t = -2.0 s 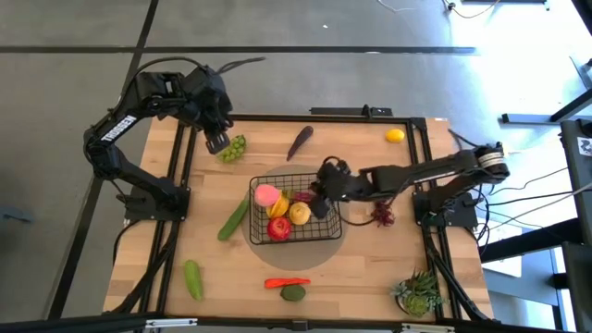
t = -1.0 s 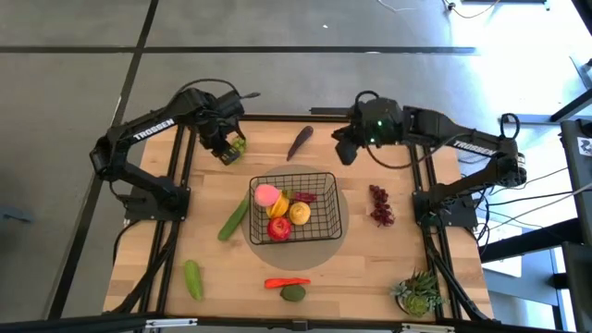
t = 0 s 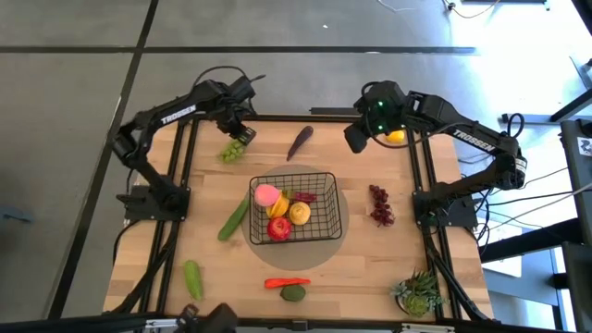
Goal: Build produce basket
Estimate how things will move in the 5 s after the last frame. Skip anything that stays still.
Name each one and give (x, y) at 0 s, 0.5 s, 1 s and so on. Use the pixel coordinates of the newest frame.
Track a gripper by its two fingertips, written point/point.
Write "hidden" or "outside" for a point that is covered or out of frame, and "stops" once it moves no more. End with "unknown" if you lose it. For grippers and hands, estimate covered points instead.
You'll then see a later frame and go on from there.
green grape bunch: (232, 149) (232, 149) (232, 150) (232, 150) (232, 150) (232, 150) (232, 150) (232, 150) (235, 138) (244, 124) (267, 131)
robot's left gripper: (237, 135)/(240, 137) (241, 135)/(243, 137) (233, 138)/(235, 140) (235, 137)/(237, 139) (236, 139)/(238, 141) (233, 137)/(235, 139) (232, 141)/(233, 142) (233, 140)/(233, 140) (233, 133)/(233, 133) (239, 113)/(239, 113) (260, 119)/(260, 119)
robot's right gripper: (344, 132)/(346, 130) (345, 130)/(346, 128) (346, 127)/(348, 125) stops

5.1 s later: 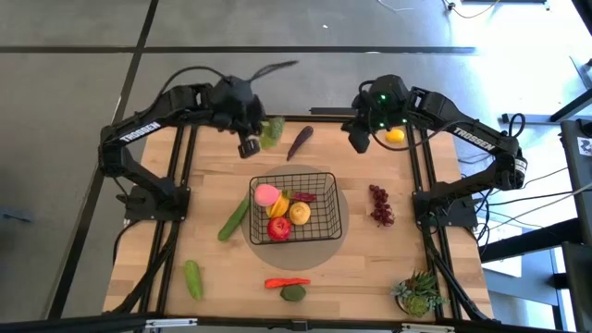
green grape bunch: (271, 132) (292, 147) (319, 176) (324, 192) (322, 195) stops
robot's left gripper: (263, 125)/(263, 125) (283, 145)/(283, 145) (315, 170)/(315, 170) (320, 187)/(320, 187) (318, 191)/(318, 191) (315, 186)/(315, 186) (313, 187)/(313, 187) (314, 185)/(314, 185) (313, 179)/(314, 183) (307, 172)/(308, 176) (293, 152)/(295, 156)
robot's right gripper: (341, 129)/(342, 127) (341, 152)/(341, 149) (352, 146)/(352, 143) (356, 145)/(356, 141) (356, 145)/(356, 141) (356, 145)/(356, 141) (357, 148)/(357, 145) (363, 164)/(361, 161) (362, 164)/(361, 161) (367, 161)/(367, 157) (394, 176)/(396, 174)

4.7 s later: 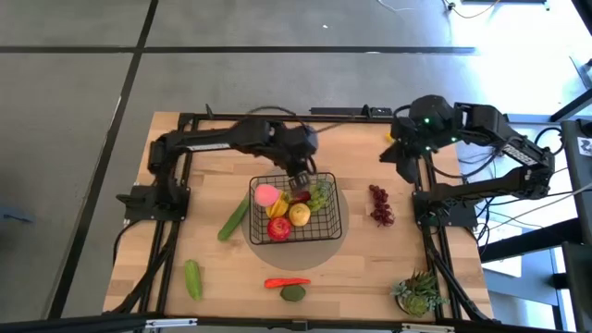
red grape bunch: (381, 206) (381, 206) (381, 206) (381, 206) (381, 206) (381, 206) (381, 206) (381, 206) (382, 207) (384, 201) (379, 194)
robot's left gripper: (303, 164)/(305, 168) (285, 146)/(287, 150) (275, 145)/(276, 149) stops
robot's right gripper: (379, 161)/(379, 158) (394, 182)/(395, 181) (385, 210)/(388, 209) (383, 207)/(386, 207) (383, 206)/(385, 205) (382, 206)/(383, 205) (379, 206)/(385, 205) (377, 211)/(383, 210) (378, 208)/(379, 208) (384, 201)/(384, 201) (376, 187)/(376, 187)

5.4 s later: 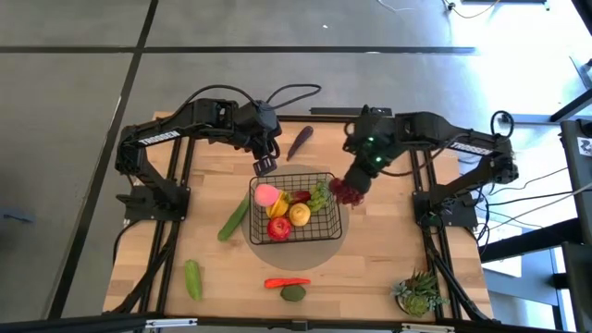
red grape bunch: (347, 191) (329, 207) (323, 216) (322, 218) (325, 220) (325, 221) (321, 223) (317, 224) stops
robot's left gripper: (274, 142)/(275, 146) (270, 143)/(271, 148) (264, 144)/(265, 149) (264, 144)/(265, 149) (264, 144)/(265, 149) (264, 144)/(265, 149) (264, 144)/(265, 149) (260, 145)/(262, 150) (243, 152)/(245, 156) (213, 173)/(216, 176) (206, 197)/(209, 199)
robot's right gripper: (343, 186)/(343, 186) (324, 203)/(324, 203) (320, 213)/(320, 213) (318, 219)/(318, 219) (323, 219)/(323, 219) (324, 221)/(325, 220) (321, 221)/(323, 219) (327, 203)/(329, 199) (325, 179)/(325, 175) (332, 174)/(331, 168) (333, 166)/(332, 160)

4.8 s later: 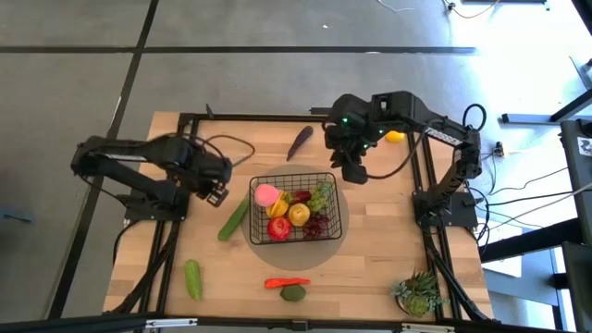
robot's left gripper: (205, 191)/(208, 193) (214, 200)/(217, 203) (221, 196)/(224, 199) (228, 206)/(230, 209) (232, 207)/(235, 210) (230, 211)/(233, 214) (221, 211)/(229, 223) (224, 215)/(233, 227) (230, 218)/(238, 229) stops
robot's right gripper: (332, 168)/(331, 162) (335, 165)/(334, 160) (339, 134)/(341, 130) (339, 134)/(340, 129) (338, 133)/(340, 129) (336, 132)/(338, 127) (331, 128)/(333, 123) (329, 126)/(330, 122) (329, 126)/(331, 122) (326, 124)/(327, 120) (319, 142)/(317, 138)

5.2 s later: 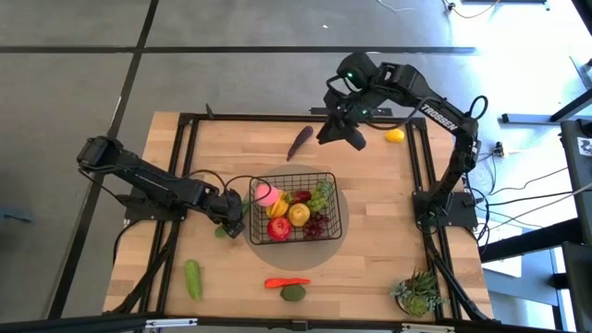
long dark green cucumber: (234, 217) (220, 216) (204, 213) (218, 216) (242, 219) (256, 215) (266, 212) (270, 212) stops
robot's left gripper: (233, 221)/(237, 226) (227, 221)/(231, 226) (196, 216)/(199, 222) (219, 215)/(220, 222) (239, 223)/(241, 228) (251, 219)/(254, 223) (256, 215)/(260, 220) (260, 214)/(263, 219) stops
robot's right gripper: (319, 143)/(318, 139) (324, 150)/(320, 147) (325, 152)/(321, 148) (331, 163)/(327, 160) (342, 175)/(338, 172) stops

